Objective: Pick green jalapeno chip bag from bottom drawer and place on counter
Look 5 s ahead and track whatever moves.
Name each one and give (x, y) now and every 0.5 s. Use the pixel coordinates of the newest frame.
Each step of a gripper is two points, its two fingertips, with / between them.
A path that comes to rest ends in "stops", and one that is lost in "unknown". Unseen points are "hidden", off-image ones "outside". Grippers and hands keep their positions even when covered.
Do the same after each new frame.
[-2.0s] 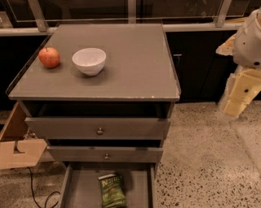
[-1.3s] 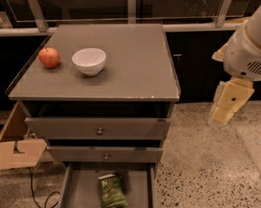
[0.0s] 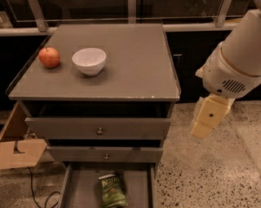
robot gripper: (197, 139)/(193, 128) (185, 154)/(183, 143) (175, 166)/(174, 155) (167, 178)/(165, 167) (159, 189)/(157, 178) (150, 197)/(149, 186) (143, 205)/(143, 195) (143, 205)/(142, 195) (141, 206)/(140, 197) (140, 206)/(139, 198) (139, 206)/(138, 199)

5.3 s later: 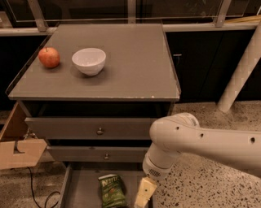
robot gripper: (138, 206)/(137, 199) (139, 205)/(137, 198) (137, 204)/(137, 197) (136, 206)/(135, 199) (135, 206)/(134, 204) (134, 206)/(133, 205) (132, 206)/(131, 204) (129, 206)/(128, 202) (127, 206)/(128, 201) (123, 206)/(124, 202) (122, 206)/(123, 203)

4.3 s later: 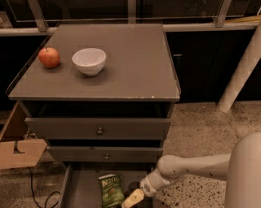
robot gripper: (124, 206)/(124, 202) (122, 206)/(123, 203) (120, 206)/(121, 203) (119, 203)/(121, 200) (116, 204)/(117, 201) (112, 206)/(114, 202) (108, 202)/(111, 200) (104, 198)/(107, 197) (103, 198)/(106, 197) stops

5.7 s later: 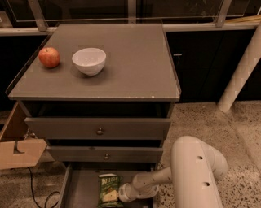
green jalapeno chip bag: (110, 191) (109, 191) (108, 191) (108, 192) (111, 192) (115, 193) (117, 194) (120, 192) (126, 190) (131, 189) (130, 186)
robot gripper: (102, 199)/(104, 198) (104, 199)/(105, 198) (105, 199)/(105, 197) (105, 199)/(105, 197) (107, 198)/(108, 196) (113, 196)/(114, 194) (116, 194)/(117, 192) (120, 191)/(121, 189) (127, 190)/(128, 187) (133, 189)/(134, 186) (133, 187)/(134, 184)

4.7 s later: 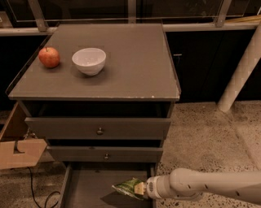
green jalapeno chip bag: (131, 189) (130, 185) (133, 183) (136, 182) (137, 179) (133, 167) (131, 162) (132, 156) (135, 149) (137, 148) (142, 145)
robot gripper: (133, 189)/(134, 186) (133, 186)/(134, 183) (136, 185)/(138, 182) (140, 184)/(142, 180) (140, 181)/(143, 178) (137, 168)/(140, 165) (135, 164)/(138, 161) (137, 158)/(140, 154) (140, 151)/(144, 147) (143, 150)/(146, 146) (147, 148)/(151, 143)

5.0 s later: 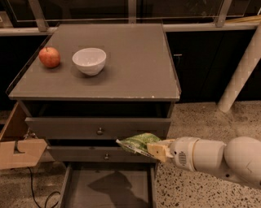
green jalapeno chip bag: (142, 145) (152, 138) (158, 133) (163, 121) (171, 110) (178, 103) (190, 87) (198, 78) (194, 73) (187, 60) (180, 58)
robot gripper: (147, 148)/(151, 143) (159, 140)/(163, 136) (165, 136)/(170, 132) (170, 124)/(175, 119) (179, 113)/(184, 108) (186, 105)/(191, 100) (198, 88)/(204, 84) (205, 77)/(212, 73) (201, 72)/(208, 67) (194, 55)/(201, 51) (186, 53)/(193, 49)

